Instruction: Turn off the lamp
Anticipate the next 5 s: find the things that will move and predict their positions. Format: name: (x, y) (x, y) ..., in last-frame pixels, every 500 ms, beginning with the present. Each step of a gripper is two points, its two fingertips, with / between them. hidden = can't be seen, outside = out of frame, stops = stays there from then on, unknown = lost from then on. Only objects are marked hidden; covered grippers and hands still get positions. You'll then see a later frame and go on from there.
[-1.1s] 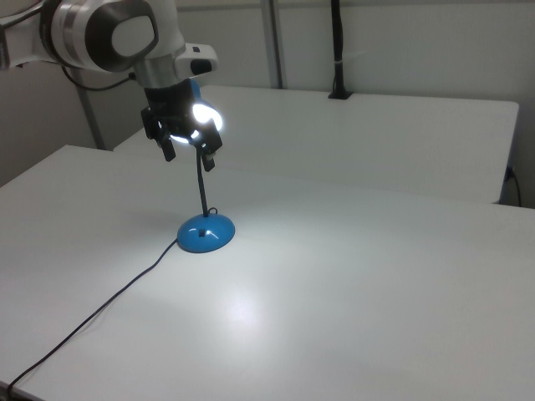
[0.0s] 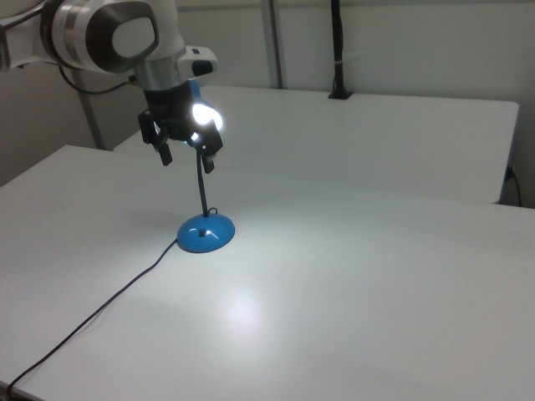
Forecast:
gripper: (209, 170)/(171, 164) (206, 189)/(164, 187) (202, 210)/(180, 208) (198, 220)/(198, 220) (203, 232)/(202, 232) (203, 234)/(203, 233) (203, 235)/(202, 235) (203, 236)/(202, 236) (201, 240)/(201, 240) (185, 255)/(184, 255) (170, 230)/(153, 226)

